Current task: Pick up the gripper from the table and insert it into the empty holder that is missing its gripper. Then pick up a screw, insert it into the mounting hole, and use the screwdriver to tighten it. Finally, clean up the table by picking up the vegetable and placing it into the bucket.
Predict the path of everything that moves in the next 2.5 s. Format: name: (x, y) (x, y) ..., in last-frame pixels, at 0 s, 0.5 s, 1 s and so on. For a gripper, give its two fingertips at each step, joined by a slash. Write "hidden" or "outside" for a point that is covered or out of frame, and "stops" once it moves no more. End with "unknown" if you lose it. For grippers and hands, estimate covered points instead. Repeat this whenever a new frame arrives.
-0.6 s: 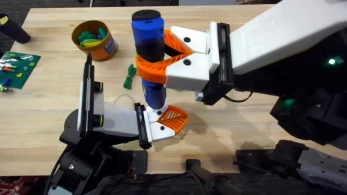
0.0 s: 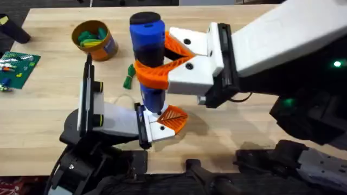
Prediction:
blue and black electric screwdriver: (150, 61) (154, 61) (157, 61) (160, 61) (159, 64) (157, 64)
right gripper: (136, 67)/(144, 38) (139, 68)/(148, 39) (143, 68)/(152, 39) (146, 69)/(155, 40) (145, 71)/(153, 42) (144, 71)/(152, 43)

